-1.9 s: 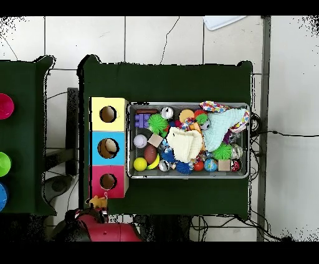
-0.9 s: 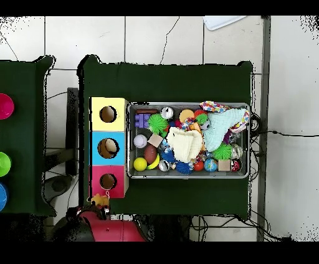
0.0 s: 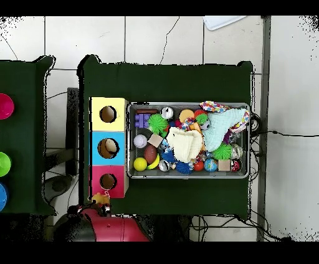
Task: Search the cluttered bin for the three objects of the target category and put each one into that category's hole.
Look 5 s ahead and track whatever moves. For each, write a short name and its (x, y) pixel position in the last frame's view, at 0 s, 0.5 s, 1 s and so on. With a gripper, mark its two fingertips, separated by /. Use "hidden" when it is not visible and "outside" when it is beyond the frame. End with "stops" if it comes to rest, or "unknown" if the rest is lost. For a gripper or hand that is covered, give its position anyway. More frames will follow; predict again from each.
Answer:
tan plush animal toy: (101, 199) (101, 197) (100, 193) (98, 186) (101, 181) (104, 182) stops
gripper: (100, 203)/(100, 203) (101, 201)/(101, 201) (100, 196)/(100, 196) (98, 189)/(98, 189) (98, 185)/(98, 185) (104, 185)/(104, 185) (104, 186)/(104, 186) (106, 185)/(106, 185) (101, 185)/(112, 185) (102, 185)/(112, 185) (106, 183)/(117, 182)

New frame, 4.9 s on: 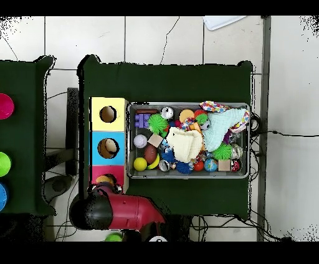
gripper: (106, 183)/(117, 183) (111, 182)/(122, 181) (116, 182)/(126, 181) (116, 186)/(127, 185) (107, 187)/(118, 187) (102, 187)/(113, 188) (108, 187)/(119, 186) (121, 172)/(132, 171) (136, 155)/(147, 154) (150, 137)/(161, 137) (163, 122)/(174, 122)

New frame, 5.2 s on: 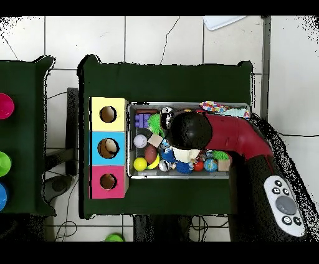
gripper: (174, 116)/(185, 115) (191, 108)/(203, 108) (204, 101)/(215, 100) (214, 91)/(225, 89) (223, 80)/(234, 77) (227, 80)/(238, 77) (227, 84)/(238, 80) (226, 87)/(238, 83) (222, 91)/(233, 87) (216, 97)/(226, 94) (215, 95)/(225, 91)

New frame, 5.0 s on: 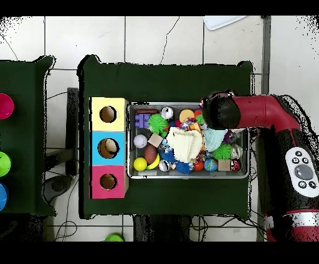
light blue cloth: (221, 127) (221, 127) (221, 127) (221, 127) (221, 127) (221, 127) (222, 128) (222, 128) (220, 128) (212, 130) (204, 134)
polka-dot cloth: (227, 115) (227, 115) (227, 115) (227, 115) (226, 115) (225, 116) (225, 117) (225, 116) (222, 115) (211, 114) (204, 116)
gripper: (214, 97)/(224, 94) (218, 91)/(228, 87) (220, 97)/(229, 93) (224, 108)/(233, 104) (229, 119)/(238, 115) (225, 124)/(234, 121) (224, 123)/(234, 120) (229, 121)/(229, 121) (226, 121)/(226, 121) (215, 124)/(215, 124) (205, 129)/(205, 129)

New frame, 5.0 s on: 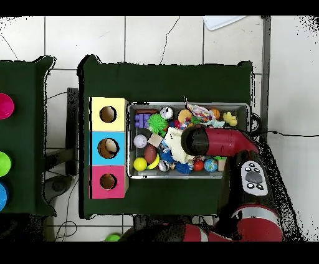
light blue cloth: (203, 134) (202, 135) (201, 138) (200, 139) (199, 140) (199, 140) (199, 140) (197, 140) (194, 139) (184, 139) (175, 138)
polka-dot cloth: (204, 116) (203, 117) (200, 120) (199, 120) (197, 121) (197, 121) (197, 121) (195, 121) (190, 121) (174, 122) (164, 120)
cream cloth: (180, 145) (180, 145) (177, 146) (176, 147) (175, 148) (175, 148) (175, 148) (174, 150) (169, 153) (156, 164) (155, 171)
polka-dot cloth: (185, 139) (184, 140) (182, 141) (181, 141) (180, 142) (180, 142) (180, 142) (179, 143) (175, 144) (161, 148) (151, 148)
orange toy brick: hidden hidden hidden hidden hidden hidden hidden hidden hidden (172, 148) (163, 148)
gripper: (204, 129)/(204, 129) (204, 129)/(204, 129) (200, 132)/(200, 132) (199, 133)/(199, 133) (197, 134)/(197, 134) (196, 134)/(196, 134) (194, 133)/(194, 133) (192, 134)/(192, 134) (187, 136)/(187, 136) (174, 138)/(174, 138) (164, 138)/(164, 138)

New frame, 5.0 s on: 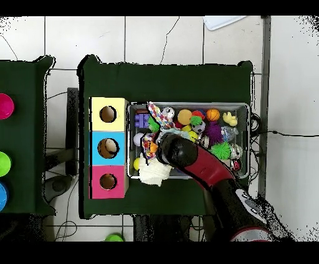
light blue cloth: (175, 138) (171, 138) (168, 138) (167, 138) (166, 137) (164, 134) stops
polka-dot cloth: (164, 120) (158, 121) (154, 124) (152, 128) stops
polka-dot cloth: (151, 148) (147, 150) (145, 151) (146, 152) (144, 152) (145, 151) stops
orange toy brick: (163, 148) (159, 149) (157, 151) (156, 151) (156, 151) hidden (158, 145) stops
gripper: (165, 138)/(165, 138) (160, 138)/(160, 138) (157, 141)/(158, 141) (152, 139)/(160, 143) (151, 140)/(159, 144) (145, 149)/(154, 153) (141, 156)/(151, 160) (154, 154)/(165, 157) (172, 150)/(182, 154) (183, 156)/(192, 159) (190, 158)/(199, 161)

